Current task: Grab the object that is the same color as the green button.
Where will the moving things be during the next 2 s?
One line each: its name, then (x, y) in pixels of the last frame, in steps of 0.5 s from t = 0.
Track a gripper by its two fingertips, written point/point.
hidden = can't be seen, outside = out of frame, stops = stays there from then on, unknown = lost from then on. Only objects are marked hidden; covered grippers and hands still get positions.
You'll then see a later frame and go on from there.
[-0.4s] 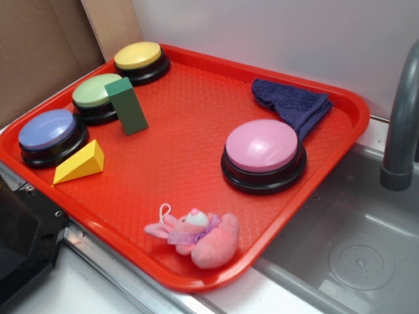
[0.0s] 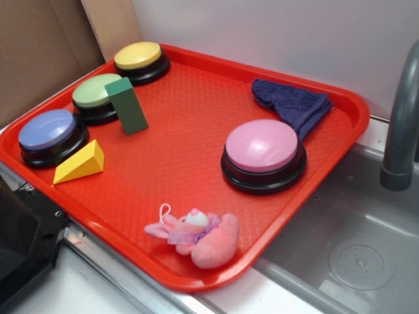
robot's right gripper: outside (26, 30)/(80, 25) (74, 83)/(127, 65) (107, 107)/(154, 92) (112, 111)/(152, 98)

